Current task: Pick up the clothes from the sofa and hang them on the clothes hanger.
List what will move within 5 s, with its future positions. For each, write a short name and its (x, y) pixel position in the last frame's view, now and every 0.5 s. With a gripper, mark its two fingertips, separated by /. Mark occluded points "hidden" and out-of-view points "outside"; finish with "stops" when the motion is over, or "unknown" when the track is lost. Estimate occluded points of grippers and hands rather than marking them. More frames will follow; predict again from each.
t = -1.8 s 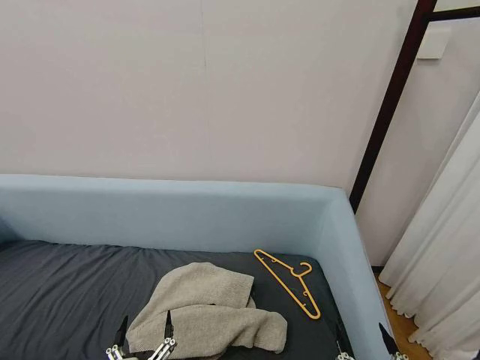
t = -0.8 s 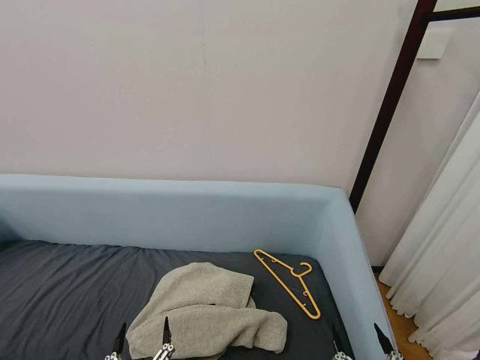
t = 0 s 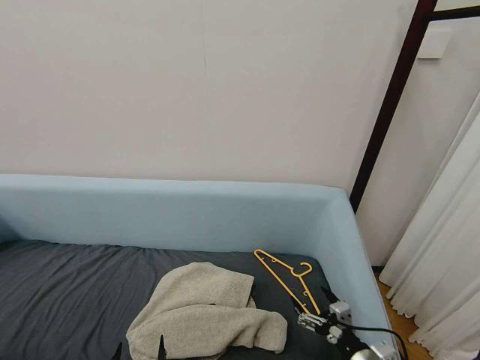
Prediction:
beige knit jacket: (204, 313) (204, 313) (204, 313) (204, 313) (204, 314) (205, 306) (208, 285) (211, 264) (216, 280) (223, 305) (228, 315)
robot's left gripper: (122, 344)/(160, 337) outside/(148, 354) outside outside outside outside outside outside outside outside outside
robot's right gripper: (325, 291)/(298, 299) (266, 277)/(246, 293) (211, 282)/(194, 304) (185, 302)/(171, 329) (187, 314)/(179, 332) (182, 319)/(182, 321) (190, 299)/(190, 299) (214, 222)/(214, 222) (202, 165)/(202, 165) (242, 210)/(242, 210) (274, 308)/(274, 308)

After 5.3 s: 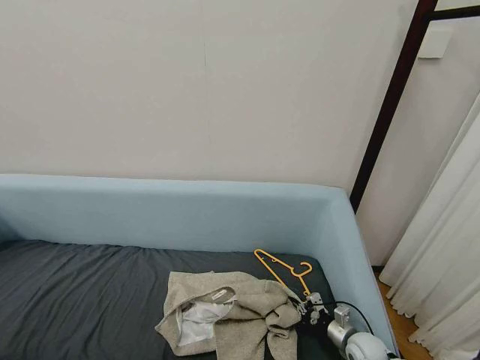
beige knit jacket: (232, 315) (233, 315) (233, 315) (233, 315) (233, 315) (233, 315) (233, 308) (233, 311) (233, 312) (230, 310) (227, 307)
robot's left gripper: outside outside/(140, 356) (118, 340)/(150, 334) (148, 314)/(174, 319) (160, 317)/(180, 321) (173, 316)/(178, 317) (167, 292)/(167, 292) (166, 301)/(167, 301) (168, 304)/(169, 304) (168, 304)/(169, 304) (164, 303)/(165, 303)
robot's right gripper: (292, 296)/(292, 296) (313, 282)/(303, 287) (308, 279)/(286, 288) (305, 281)/(282, 289) (306, 282)/(283, 291) (301, 288)/(278, 297) (269, 312)/(246, 322) (255, 309)/(231, 312) (250, 304)/(227, 305) (243, 309)/(233, 309) (249, 303)/(248, 303)

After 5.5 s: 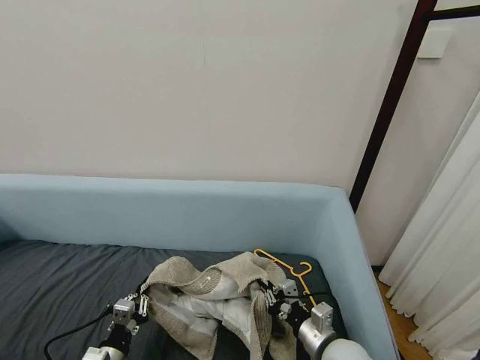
beige knit jacket: (223, 304) (220, 310) (217, 316) (214, 322) stops
robot's left gripper: (148, 279)/(148, 279) (135, 261)/(135, 262) (114, 269)/(115, 269) (138, 285)/(139, 285) (152, 290)/(152, 290) (151, 293)/(152, 293) (154, 297)/(155, 297) (156, 301)/(157, 301) (160, 306)/(160, 306) stops
robot's right gripper: (260, 279)/(260, 279) (287, 250)/(286, 251) (289, 260)/(288, 260) (287, 301)/(286, 301) (293, 311)/(289, 313) (319, 308)/(301, 316) (310, 268)/(289, 272) (299, 267)/(280, 272) (312, 279)/(294, 282) (309, 286)/(301, 287) (305, 287)/(304, 287)

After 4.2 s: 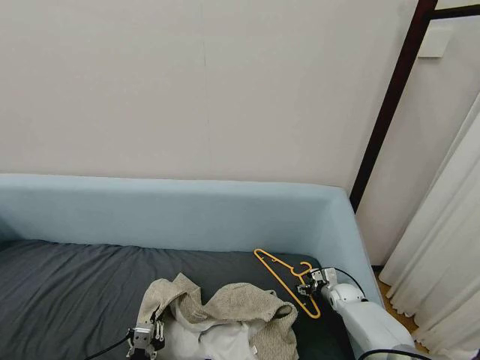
beige knit jacket: (217, 321) (217, 321) (217, 321) (217, 321) (217, 321) (217, 321) (217, 321) (217, 321) (217, 319) (220, 317) (222, 310)
orange plastic hanger: (289, 281) (288, 281) (287, 276) (281, 247) (284, 260) (270, 296) (241, 324) (226, 320) (220, 308) (221, 297) (227, 283)
robot's left gripper: (161, 307)/(162, 307) (160, 306)/(160, 306) (160, 307)/(160, 307) (158, 305)/(159, 306) (154, 300)/(155, 300) (150, 302)/(150, 302) (150, 301)/(151, 301) (158, 305)/(159, 305) (180, 300)/(181, 301) (207, 295)/(208, 295) (209, 321)/(210, 321)
robot's right gripper: (312, 282)/(297, 284) (306, 286)/(302, 287) (304, 284)/(303, 284) (299, 245)/(298, 246) (315, 259)/(314, 260) (301, 299)/(300, 301) (278, 330)/(277, 332) (254, 323)/(253, 325) (249, 311)/(248, 312) (248, 301)/(246, 303) (255, 283)/(254, 284)

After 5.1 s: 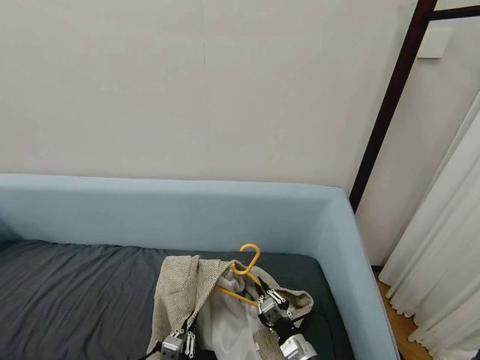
beige knit jacket: (223, 308) (217, 303) (215, 301) (219, 301) (217, 303) (217, 303) (218, 302) (219, 303) (220, 305) (221, 307) (222, 310)
orange plastic hanger: (229, 279) (228, 271) (229, 268) (231, 268) (226, 268) (228, 266) stops
robot's left gripper: (204, 319)/(205, 319) (189, 311)/(200, 314) (168, 304)/(199, 310) (161, 243)/(189, 262) (156, 237)/(170, 265) (160, 246)/(167, 274) (204, 232)/(206, 260) (215, 236)/(215, 263) (221, 258)/(221, 274) (219, 270)/(219, 273) (218, 271)/(218, 274)
robot's right gripper: (257, 280)/(255, 281) (258, 279)/(256, 280) (256, 271)/(255, 272) (262, 270)/(260, 271) (254, 268)/(252, 269) (253, 267)/(252, 268) (261, 265)/(259, 266) (262, 263)/(261, 264) (264, 261)/(262, 263) (260, 262)/(259, 263) (260, 264)/(257, 267)

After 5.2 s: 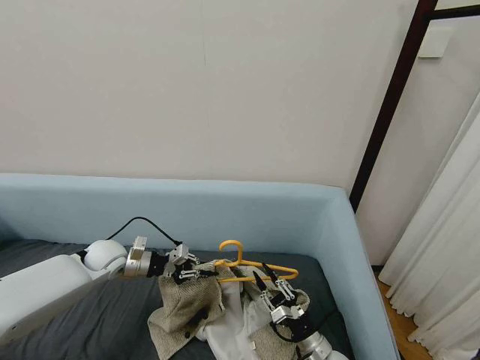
beige knit jacket: (223, 310) (221, 310) (219, 310) (218, 313) (217, 314) (215, 315) (214, 310) (217, 300) (217, 297) (222, 290) (230, 278)
orange plastic hanger: (231, 268) (225, 266) (220, 269) (215, 275) (209, 279) (200, 289) (193, 286) (198, 265) (199, 262) (208, 253) (222, 232)
robot's left gripper: (215, 269)/(215, 272) (210, 267)/(211, 270) (205, 268)/(205, 271) (200, 276)/(200, 279) (193, 280)/(194, 283) (183, 288)/(183, 290) (177, 284)/(177, 286) (184, 265)/(184, 267) (178, 258)/(179, 260) (196, 259)/(196, 261) (207, 234)/(207, 235)
robot's right gripper: (266, 266)/(257, 273) (283, 287)/(264, 308) (293, 283)/(279, 302) (286, 289)/(281, 296) (282, 295)/(282, 296) (284, 279)/(283, 279) (279, 261)/(279, 261) (277, 250)/(277, 250) (286, 242)/(286, 242) (273, 256)/(273, 256) (260, 278)/(260, 278)

